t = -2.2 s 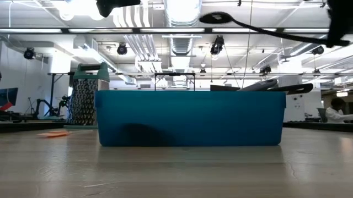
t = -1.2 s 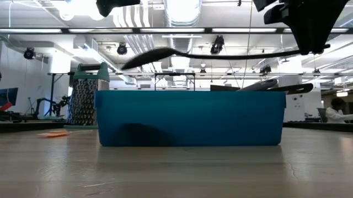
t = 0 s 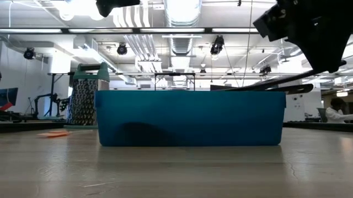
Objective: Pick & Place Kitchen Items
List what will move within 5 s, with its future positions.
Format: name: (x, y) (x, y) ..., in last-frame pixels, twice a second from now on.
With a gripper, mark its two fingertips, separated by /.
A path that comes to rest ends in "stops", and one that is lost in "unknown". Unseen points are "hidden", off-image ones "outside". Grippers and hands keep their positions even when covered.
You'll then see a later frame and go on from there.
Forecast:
black serving spoon: (249, 89) (250, 94) (251, 99) stops
robot's left gripper: (139, 2)/outside (139, 2)/outside (139, 2)/outside (138, 4)/outside (138, 4)/outside (131, 21)/(131, 16) (110, 54)/(108, 51) (77, 90)/(79, 89) (62, 112)/(65, 114) (55, 122)/(59, 126) (51, 134)/(57, 139)
robot's right gripper: (332, 72)/(324, 72) (329, 82)/(321, 81) (328, 74)/(308, 74) (287, 34)/(276, 35) outside outside outside outside (282, 0)/(281, 1) (281, 3)/(281, 4) (280, 15)/(280, 16)

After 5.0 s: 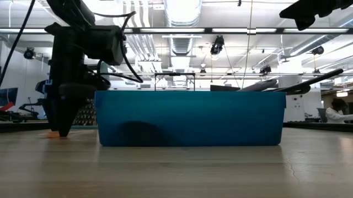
orange-handled knife: (64, 133) (58, 128) (62, 115) (105, 74) (145, 46) (166, 52) (175, 81) (177, 97) hidden hidden hidden
robot's left gripper: (51, 134)/(57, 139) (44, 143)/(45, 144) (53, 117)/(53, 117) (106, 74)/(107, 73) (150, 34)/(151, 34) (163, 61)/(163, 61) (170, 86)/(171, 86) (173, 99)/(174, 99) (171, 110)/(172, 110) (168, 116)/(168, 116) (169, 119)/(170, 119)
robot's right gripper: (280, 15)/(280, 16) (279, 16)/(278, 17) (279, 16)/(278, 17) (279, 16)/(278, 17) (278, 17)/(278, 18) (278, 18)/(278, 18) (278, 18)/(278, 18) (277, 19)/(277, 20) (276, 21)/(276, 22) (274, 23)/(274, 23) (273, 25)/(273, 25)

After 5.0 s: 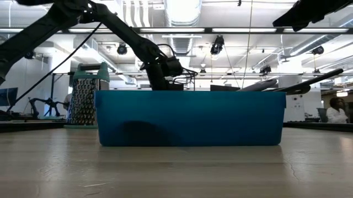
robot's left gripper: (169, 119)/(170, 119) (167, 122)/(168, 122) (167, 121)/(168, 122) (163, 102)/(165, 103) (165, 54)/(166, 53) outside outside outside outside (73, 6)/(72, 5) (71, 17)/(70, 15)
robot's right gripper: (273, 25)/(273, 25) (273, 25)/(273, 26) (273, 25)/(273, 26) (273, 25)/(273, 26) (273, 25)/(273, 25) (273, 25)/(273, 25) (283, 19)/(282, 19) outside/(303, 0) outside outside/(306, 1) (306, 0)/(306, 1)

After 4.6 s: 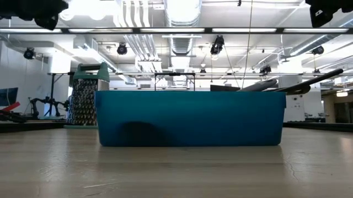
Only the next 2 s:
robot's left gripper: (73, 10)/(71, 9) (71, 17)/(70, 15) stops

